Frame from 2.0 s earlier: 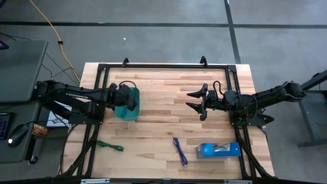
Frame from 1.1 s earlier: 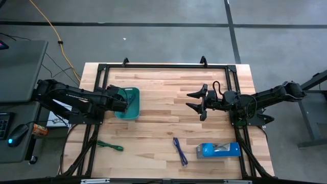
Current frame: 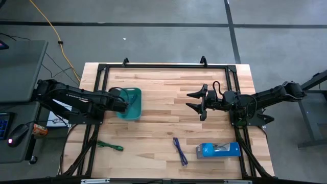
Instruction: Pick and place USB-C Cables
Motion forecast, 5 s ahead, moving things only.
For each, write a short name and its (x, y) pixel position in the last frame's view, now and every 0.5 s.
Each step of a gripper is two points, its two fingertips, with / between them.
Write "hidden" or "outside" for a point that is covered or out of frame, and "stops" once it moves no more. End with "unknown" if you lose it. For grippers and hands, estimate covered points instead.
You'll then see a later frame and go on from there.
teal plastic basket: (129, 104) (135, 105) (136, 105) (136, 104) (136, 104) (136, 103) (137, 104) (137, 104) (138, 104) (140, 104) (143, 105)
teal bundled cable: (130, 105) (135, 106) (136, 106) (136, 105) (136, 105) (136, 105) (136, 106) (136, 106) (137, 106) (138, 106) (141, 106)
robot's left gripper: (114, 99)/(117, 101) (121, 99)/(124, 101) (117, 99)/(120, 100) (114, 102)/(116, 103) (115, 101)/(118, 102) (117, 100)/(120, 101) (111, 96)/(114, 97) (111, 98)/(114, 99) (117, 98)/(120, 99) (123, 97)/(126, 98) (131, 97)/(133, 98)

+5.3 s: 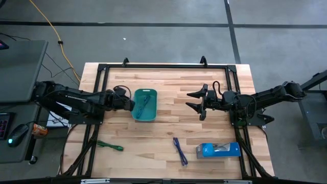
robot's left gripper: (126, 96)/(128, 97) (120, 99)/(122, 100) (120, 97)/(123, 98) (119, 99)/(124, 103) (118, 97)/(124, 100) (113, 100)/(119, 101) (111, 102)/(118, 104) (114, 101)/(120, 103) (116, 102)/(119, 103) (117, 103)/(118, 103) (121, 93)/(121, 93)

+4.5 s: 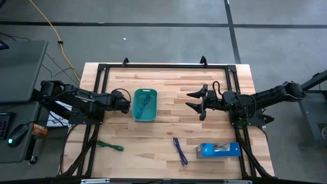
black cable with red strap: hidden (120, 95) (136, 103) (152, 111) (153, 107) (152, 104) (149, 102) (146, 103) (145, 104) (143, 106) (142, 108)
robot's left gripper: (117, 103)/(118, 103) (121, 93)/(121, 93) (136, 95)/(136, 96) (153, 112)/(153, 113) (156, 108)/(156, 108) (155, 107)/(156, 107) (150, 100)/(151, 100) (147, 105)/(147, 105) (145, 107)/(146, 107) (142, 109)/(142, 110) (142, 112)/(142, 112)

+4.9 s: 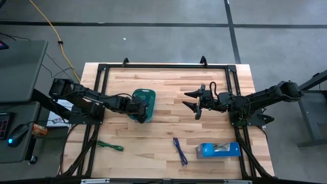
robot's left gripper: (141, 111)/(141, 111) (145, 112)/(145, 113) (145, 112)/(146, 114) (145, 112)/(146, 114) (145, 112)/(146, 114) (144, 111)/(147, 115) (145, 106)/(148, 110) (142, 95)/(147, 100) (142, 97)/(146, 103) (145, 102)/(149, 108) (145, 106)/(148, 113)

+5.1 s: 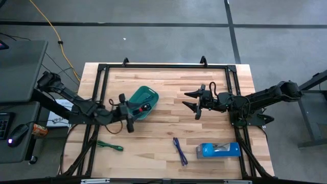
robot's left gripper: (143, 105)/(145, 113) (139, 114)/(138, 122) (139, 117)/(137, 126) (139, 119)/(137, 127) (139, 120)/(137, 128) (127, 135)/(126, 140) (120, 146)/(119, 151) (116, 144)/(115, 149) stops

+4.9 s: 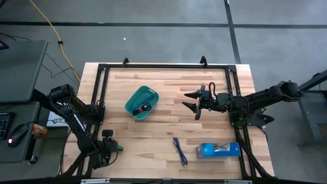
green bundled cable: (110, 146) (110, 146) (117, 145) (142, 136) (157, 118) (158, 113) (155, 111) (153, 108) (152, 100) (145, 100) (141, 101)
robot's left gripper: (114, 145)/(113, 150) (113, 148)/(113, 148) (117, 147)/(117, 147) (149, 137)/(149, 137) (165, 119)/(165, 119) (155, 109)/(155, 109) (155, 109)/(155, 109) (155, 109)/(155, 109) (157, 100)/(157, 100) (149, 97)/(149, 97) (146, 100)/(146, 100)

